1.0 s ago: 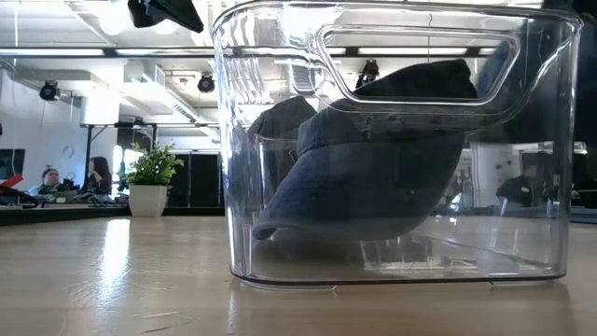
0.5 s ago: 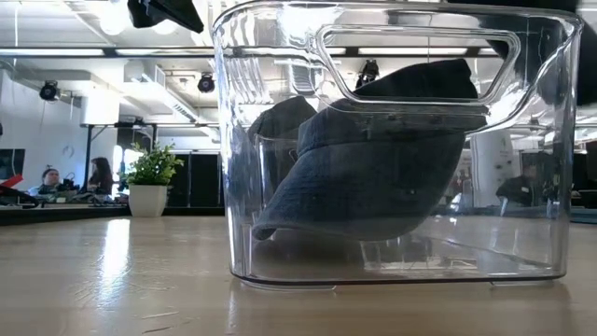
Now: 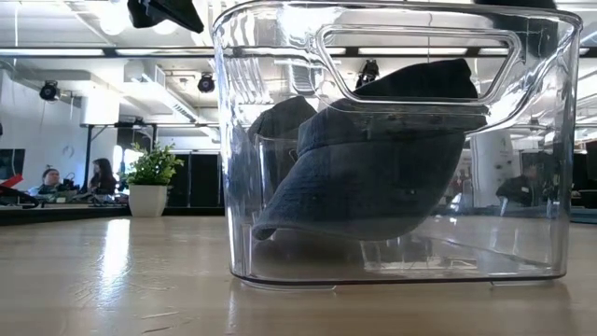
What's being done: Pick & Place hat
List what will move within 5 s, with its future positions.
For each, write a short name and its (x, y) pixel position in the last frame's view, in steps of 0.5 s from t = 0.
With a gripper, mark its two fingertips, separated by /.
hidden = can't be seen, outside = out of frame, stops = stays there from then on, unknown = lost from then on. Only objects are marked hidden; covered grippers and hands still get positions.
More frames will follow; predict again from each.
dark baseball cap: (519, 16) (491, 29) (464, 42) (412, 71) (381, 83) (381, 87) (381, 92) stops
robot's left gripper: (201, 30)/(202, 28) (199, 33)/(199, 31) (198, 33)/(198, 32) (198, 33)/(198, 32) (196, 33)/(197, 32) (196, 33)/(197, 32) (196, 33)/(197, 32) (180, 18)/(180, 16) outside outside (149, 21)/(149, 21)
robot's right gripper: outside outside outside outside (398, 55)/(398, 55) (392, 27)/(389, 48) outside/(376, 33) outside outside outside (464, 8)/(464, 8)

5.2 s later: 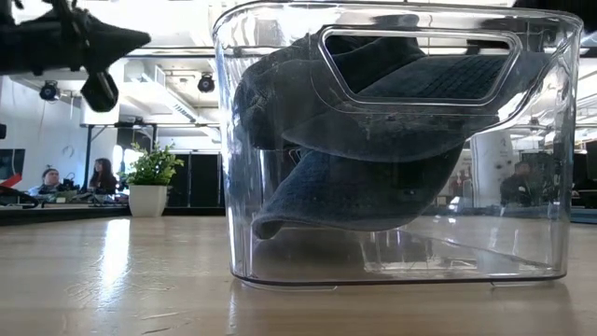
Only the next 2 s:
robot's left gripper: (152, 41)/(152, 41) (155, 75)/(155, 75) (159, 115)/(159, 115) (158, 140)/(158, 140) (158, 140)/(158, 140)
robot's right gripper: (468, 36)/(468, 36) (464, 79)/(464, 79) (463, 111)/(463, 111) (459, 128)/(459, 128) (459, 128)/(459, 128)

